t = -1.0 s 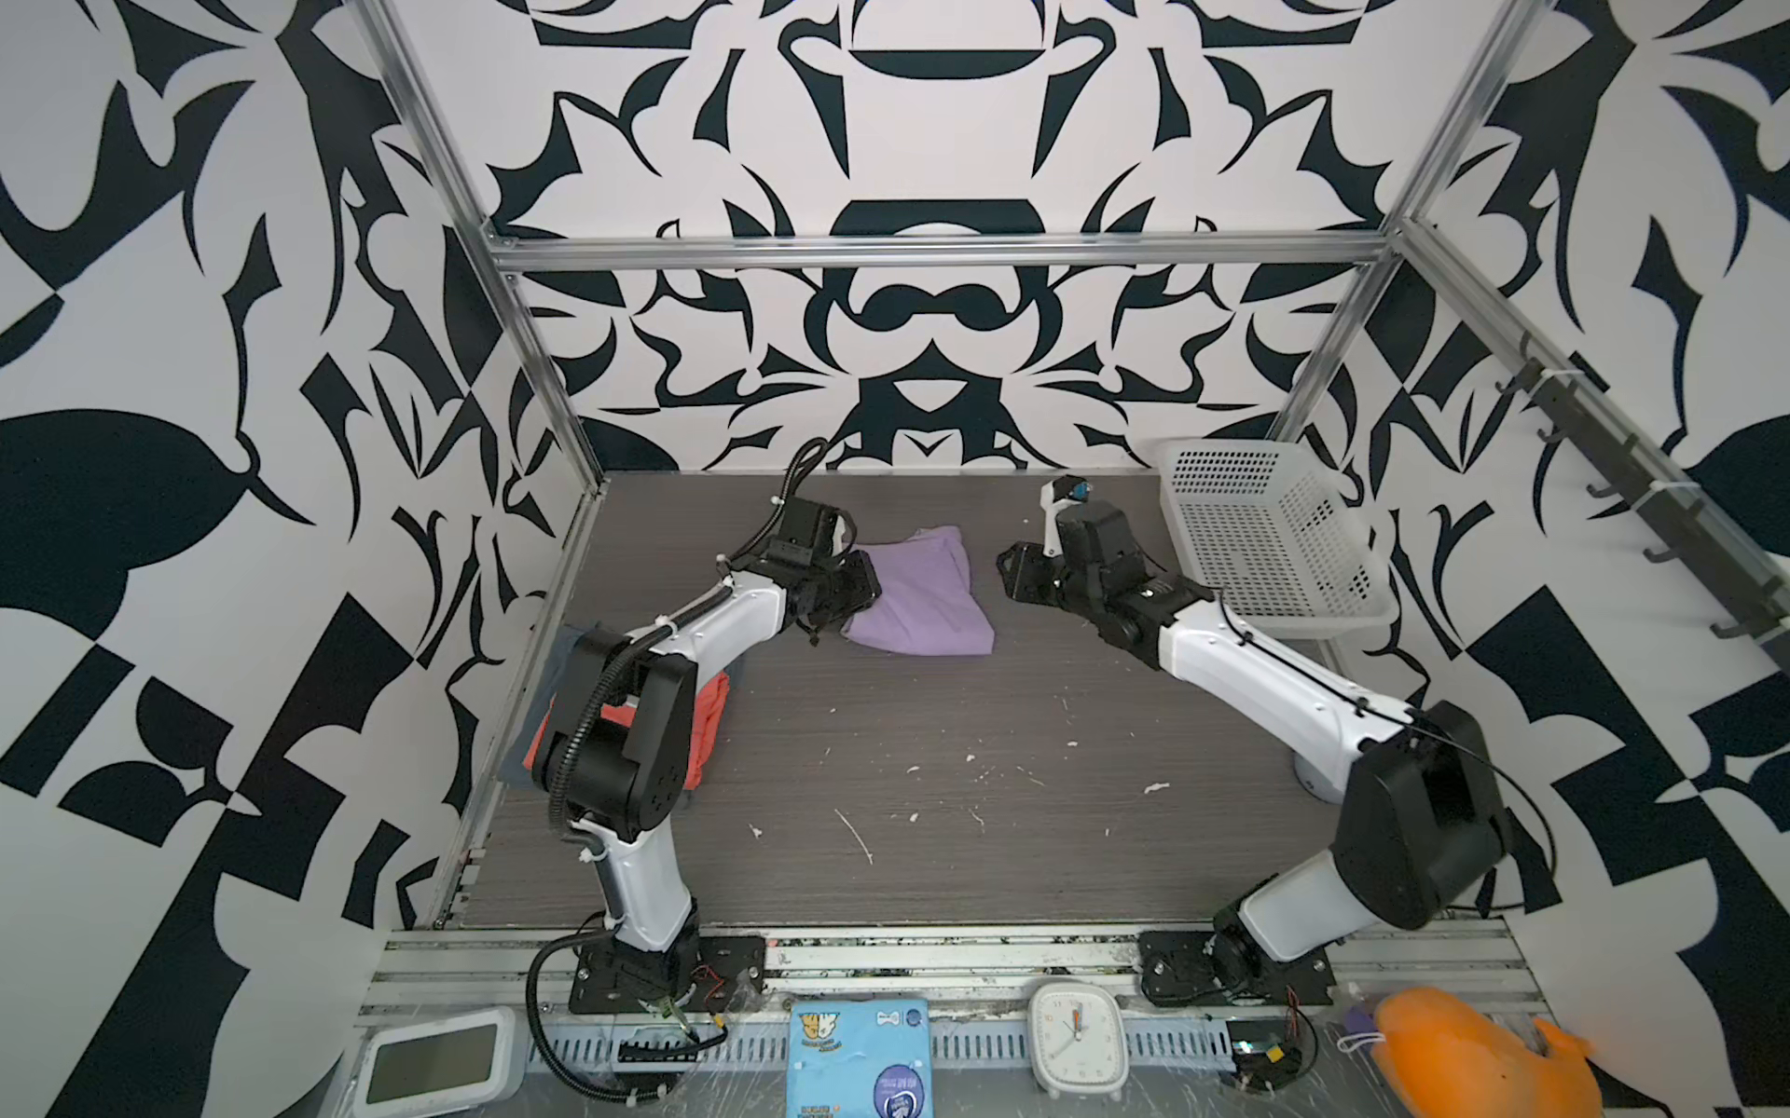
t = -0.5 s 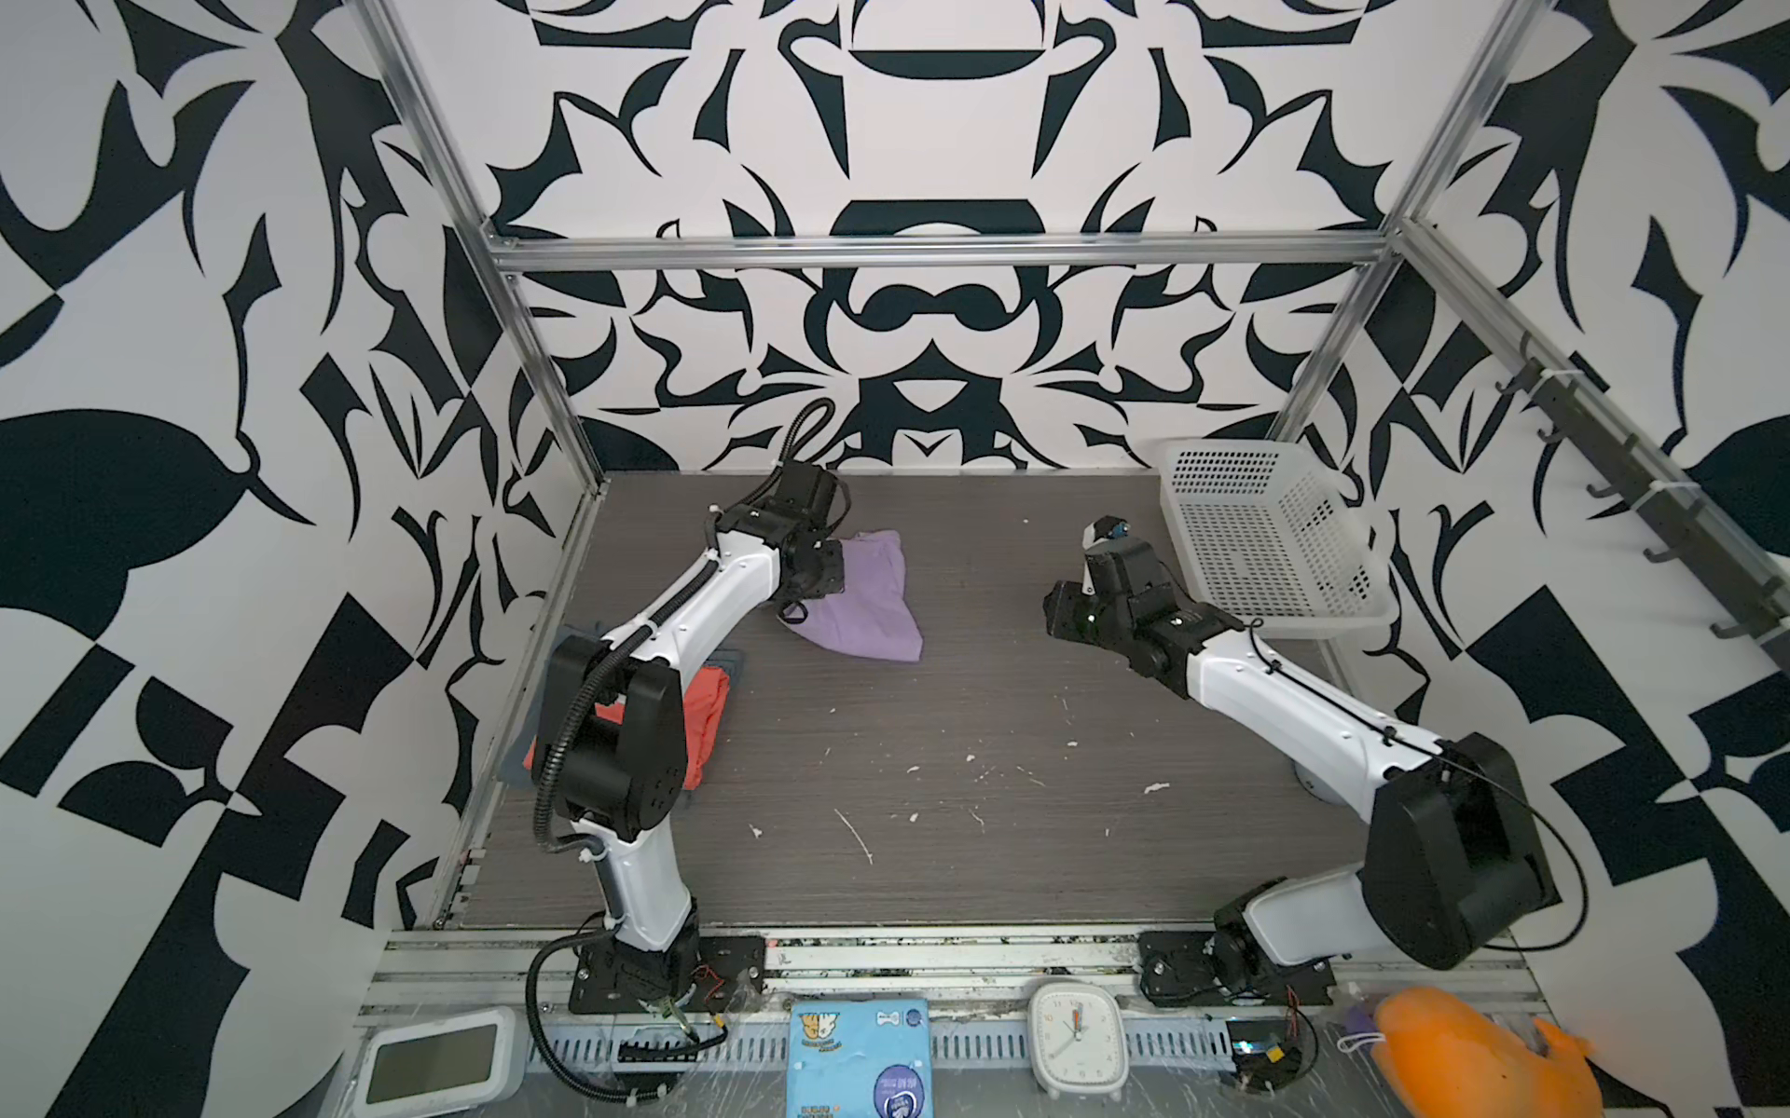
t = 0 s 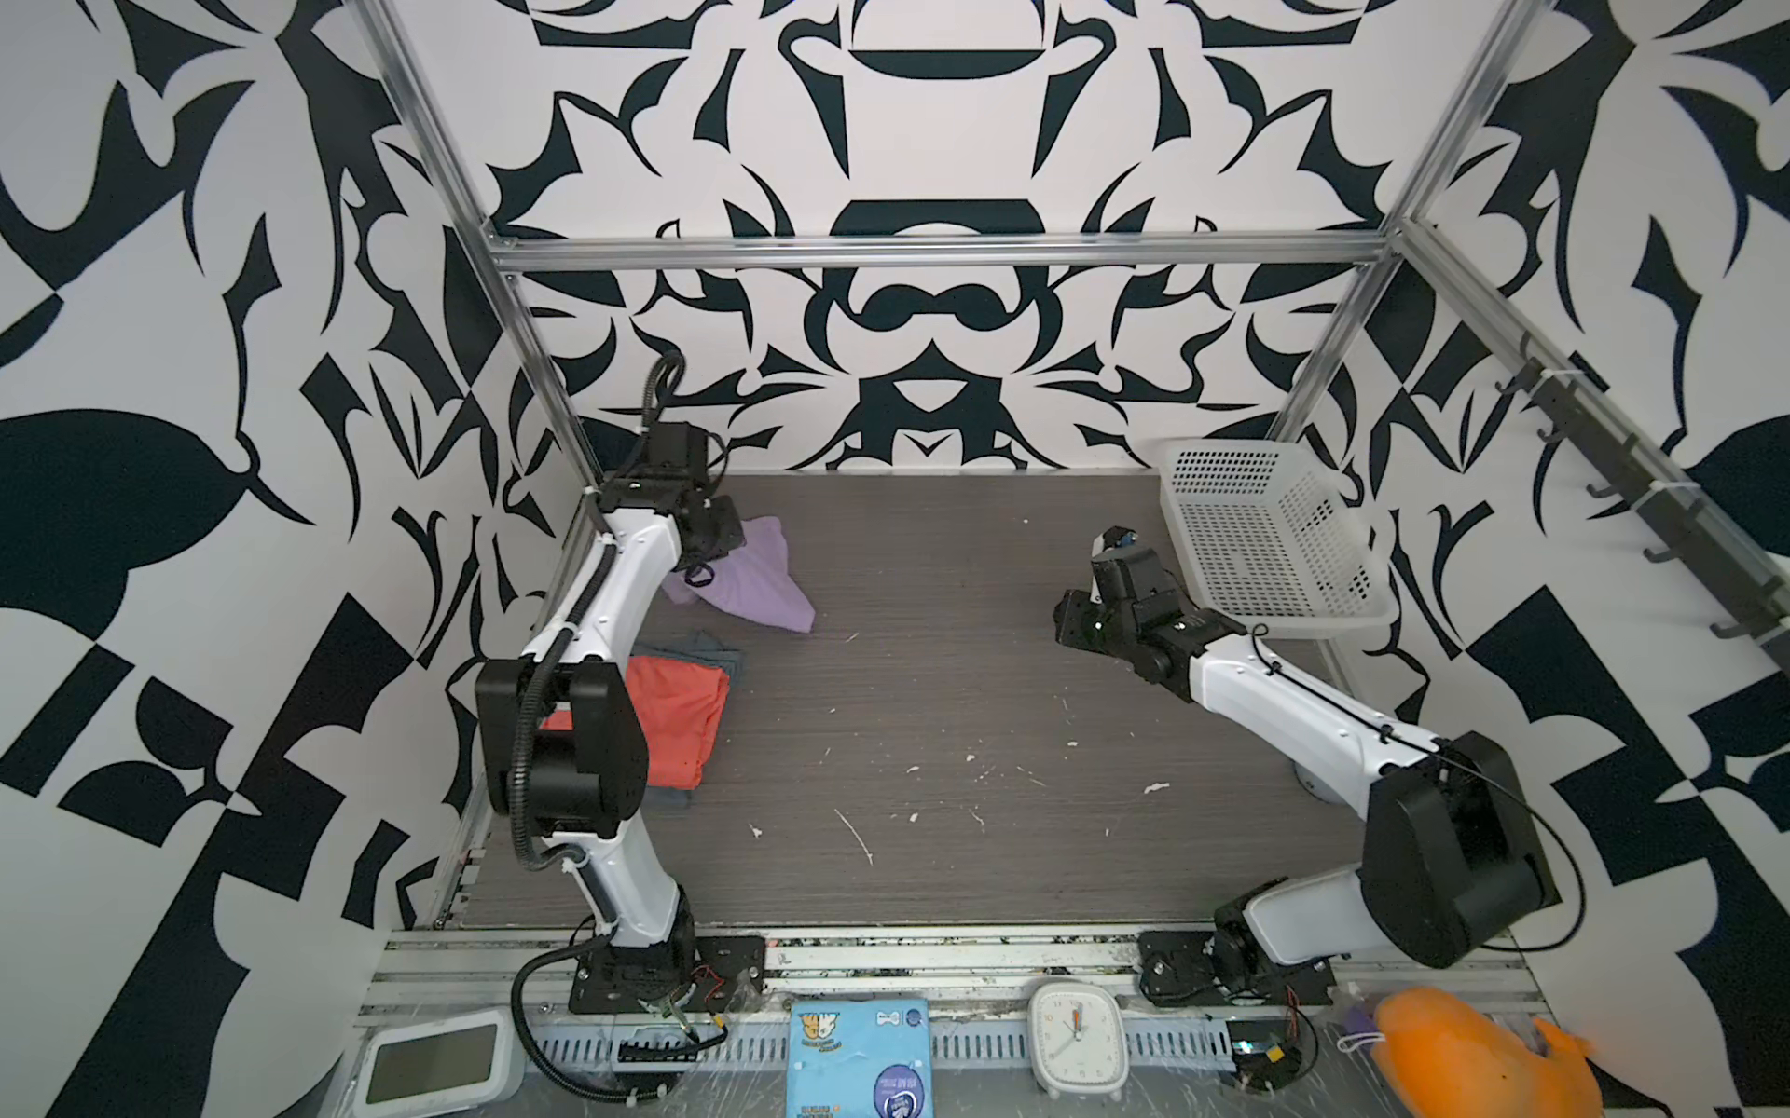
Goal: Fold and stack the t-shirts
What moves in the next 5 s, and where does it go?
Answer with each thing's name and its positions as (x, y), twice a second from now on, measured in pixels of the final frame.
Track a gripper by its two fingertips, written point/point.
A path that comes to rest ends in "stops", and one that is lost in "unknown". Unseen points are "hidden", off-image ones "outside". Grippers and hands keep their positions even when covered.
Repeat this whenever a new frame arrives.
purple folded t-shirt: (744, 579) (649, 573) (652, 607) (632, 607) (652, 696) (649, 710) (645, 726) (634, 724) stops
robot's left gripper: (714, 542)/(717, 541) (621, 507)/(625, 504) (616, 552)/(620, 550) (597, 566)/(602, 563) (636, 700)/(639, 697) (592, 711)/(637, 662) (627, 665)/(666, 623) (585, 729)/(616, 681) (576, 682)/(605, 634) (571, 623)/(629, 577) (614, 667)/(678, 636)
robot's right gripper: (1056, 611)/(1083, 617) (1058, 612)/(1085, 618) (1053, 623)/(1079, 629) (1052, 622)/(1078, 629) (1048, 628)/(1075, 635) (1047, 629)/(1073, 636) (1049, 631)/(1075, 638) (1054, 630)/(1080, 637) (1070, 615)/(1098, 623) (1157, 587)/(1214, 600) (1196, 642)/(1271, 659)

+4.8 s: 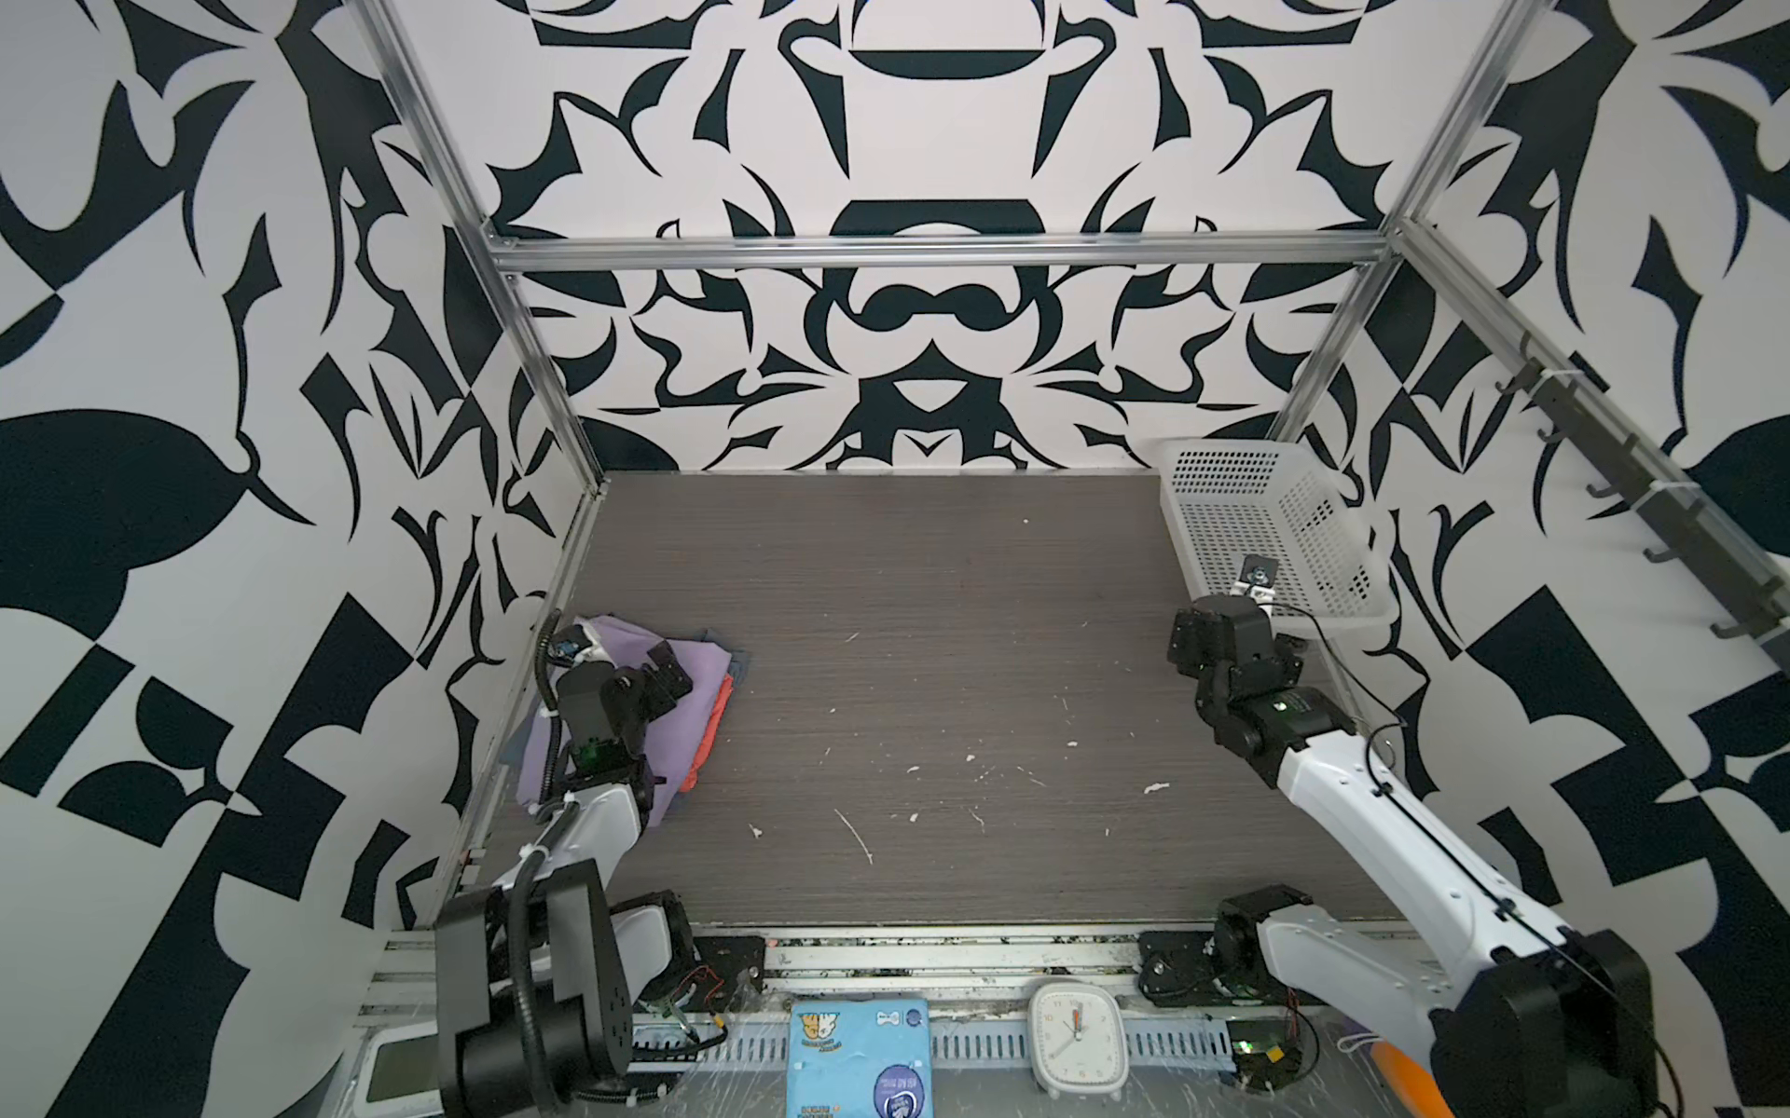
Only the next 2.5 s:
robot's left gripper: (605, 680)/(667, 644) (616, 652)/(681, 626) stops
robot's right gripper: (1197, 618)/(1271, 638) (1189, 653)/(1260, 667) (1149, 646)/(1220, 655) (1137, 644)/(1206, 648) stops

